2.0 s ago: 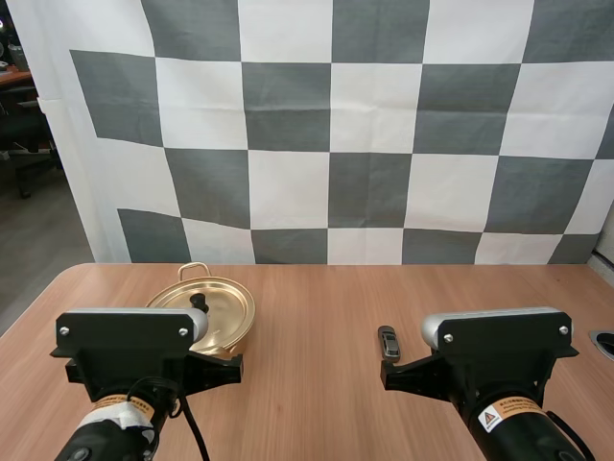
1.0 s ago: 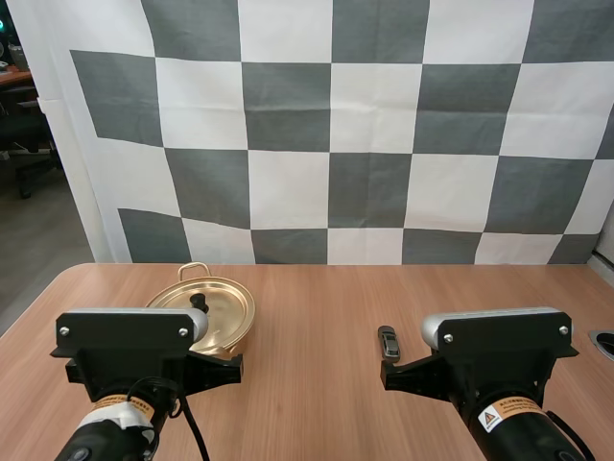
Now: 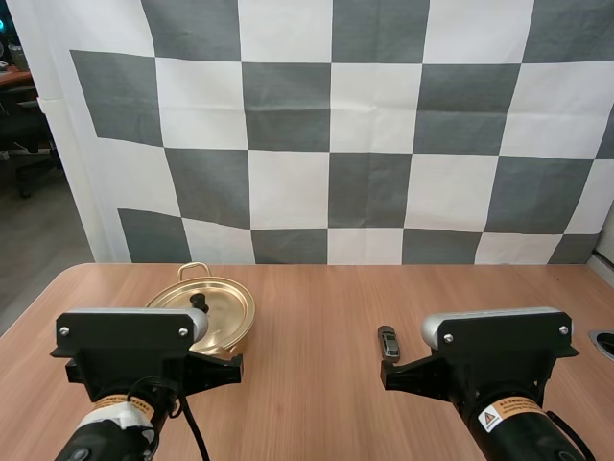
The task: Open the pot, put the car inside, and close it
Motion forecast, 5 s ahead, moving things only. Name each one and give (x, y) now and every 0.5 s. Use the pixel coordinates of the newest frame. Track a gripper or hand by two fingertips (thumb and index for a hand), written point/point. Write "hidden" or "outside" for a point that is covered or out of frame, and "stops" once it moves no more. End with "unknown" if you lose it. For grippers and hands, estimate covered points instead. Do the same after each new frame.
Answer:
robot's left gripper: (184, 327)/(184, 327) (184, 327)/(184, 327) (184, 327)/(184, 327) (184, 327)/(184, 327) (176, 297)/(176, 297) (113, 114)/(113, 114) (138, 63)/(138, 63) (162, 76)/(162, 76) (167, 176)/(167, 176) (155, 178)/(156, 178) (105, 161)/(162, 190)
robot's right gripper: (435, 328)/(435, 328) (435, 328)/(435, 328) (432, 328)/(432, 328) (448, 296)/(449, 296) (450, 326)/(451, 326) (505, 154)/(505, 154) (465, 111)/(465, 111) (444, 120)/(444, 120) (442, 161)/(442, 161) (434, 161)/(434, 161) (426, 160)/(427, 160)

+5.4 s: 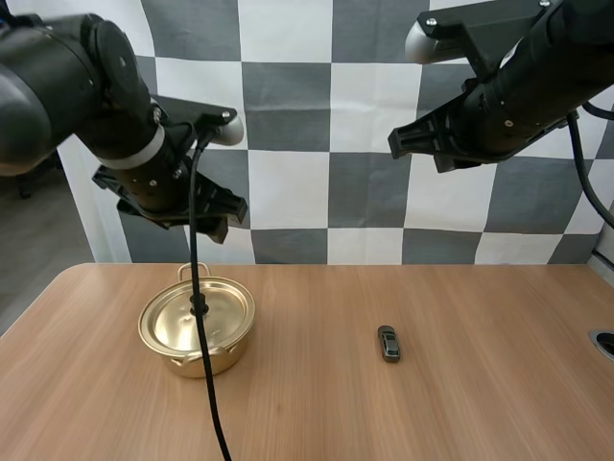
gold pot lid with black knob: (197, 316) (197, 316) (197, 316) (197, 316) (197, 316) (197, 316) (197, 316) (198, 312) (190, 254) (178, 147) (169, 80)
robot's left gripper: (170, 219)/(222, 234) (149, 249)/(197, 271) (166, 249)/(214, 266) (175, 272)/(219, 287) (181, 291)/(223, 305) (183, 295)/(224, 309) (184, 306)/(225, 320) (194, 307)/(211, 313) (188, 251)/(204, 256) (185, 120)/(209, 126) (138, 66)/(170, 77)
robot's right gripper: (443, 162)/(443, 162) (445, 162)/(445, 162) (443, 161)/(443, 161) (443, 161)/(443, 161) (443, 161)/(443, 161) (443, 161)/(443, 161) (443, 161)/(443, 161) (443, 161)/(443, 161) (443, 161)/(443, 161) (416, 224)/(416, 224) (402, 285)/(402, 285)

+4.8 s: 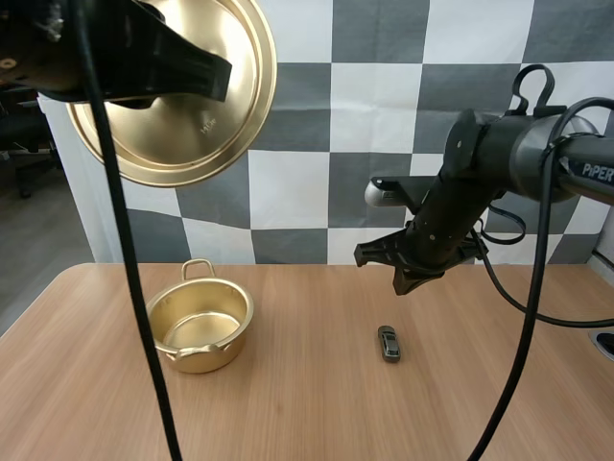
gold pot lid with black knob: (170, 80) (167, 80) (163, 80) (161, 80) (161, 80) (161, 80) (134, 80) (70, 80) (5, 79) (0, 88) (0, 82)
dark gray toy car: (389, 343) (389, 343) (389, 343) (389, 343) (389, 343) (391, 344) (378, 319) (336, 251) (294, 182) (219, 244) (220, 269)
robot's left gripper: (149, 71)/(180, 80) (138, 67)/(171, 77) (138, 67)/(171, 77) (138, 67)/(171, 77) (138, 67)/(171, 77) (138, 67)/(171, 77) (136, 65)/(169, 76) (6, 25)/(59, 46) outside outside outside
robot's right gripper: (400, 286)/(400, 286) (387, 306)/(428, 298) (382, 295)/(426, 284) (374, 325)/(414, 315) (373, 339)/(412, 330) (373, 356)/(409, 345) (377, 339)/(394, 335) (335, 171)/(353, 166) (280, 182)/(297, 176) (208, 241)/(222, 233) (207, 274)/(220, 268)

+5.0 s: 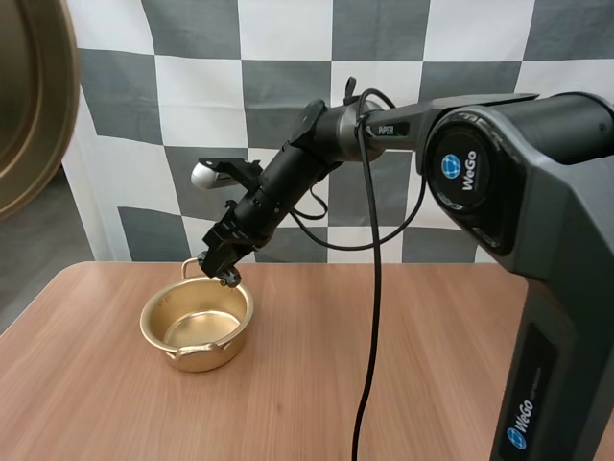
gold pot lid with black knob: (0, 82) (0, 82) (0, 82) (0, 82) (0, 82) (0, 82) (0, 85) (0, 101) (12, 134) (88, 201) (169, 222)
dark gray toy car: (220, 269) (173, 301) (178, 302) (188, 307) (192, 314) (196, 321) (199, 327) stops
robot's left gripper: outside outside outside outside outside outside outside outside outside (86, 210)/(117, 221) (159, 211)/(179, 220)
robot's right gripper: (207, 274)/(220, 268) (165, 305)/(178, 296) (170, 306)/(183, 298) (179, 314)/(192, 306) (183, 318)/(196, 310) (197, 312)/(210, 304) (177, 321)/(199, 307) (167, 301)/(196, 284) (209, 182)/(243, 168) (289, 70)/(332, 65) outside

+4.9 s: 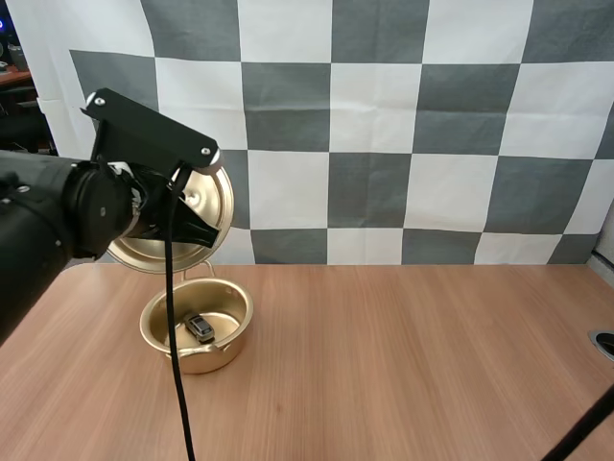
gold pot lid with black knob: (165, 207) (182, 266) (190, 294) (192, 301) stops
robot's left gripper: (152, 199)/(173, 208) (181, 265)/(197, 273) (185, 284)/(199, 292) (189, 291)/(204, 300) (189, 291)/(204, 299) (178, 284)/(214, 308) (174, 268)/(211, 294) (174, 273)/(209, 301) (172, 242)/(211, 266) (182, 183)/(183, 183) (150, 94)/(151, 94)
robot's right gripper: outside outside outside outside outside outside outside outside outside outside (453, 32)/(488, 30)

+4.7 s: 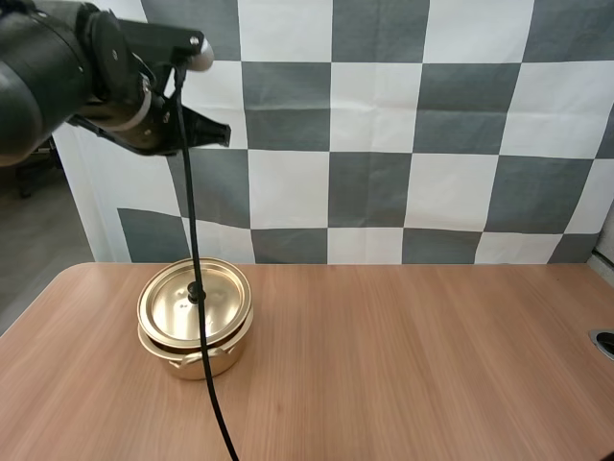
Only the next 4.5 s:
person's hand: outside outside outside outside (17, 102)/(18, 109) (10, 137)/(10, 144) outside outside outside outside
robot's left gripper: (173, 141)/(173, 141) (113, 79)/(113, 79) (89, 129)/(89, 129) (123, 188)/(123, 188) (167, 289)/(167, 289) (167, 324)/(168, 324) (160, 328)/(160, 328) stops
robot's right gripper: outside (463, 59)/(463, 59) (467, 48)/(467, 48) (463, 46)/(463, 46) (460, 28)/(461, 28) (459, 27)/(459, 27) (459, 26)/(459, 26) (459, 27)/(460, 27) (454, 97)/(454, 97) (439, 133)/(440, 133)

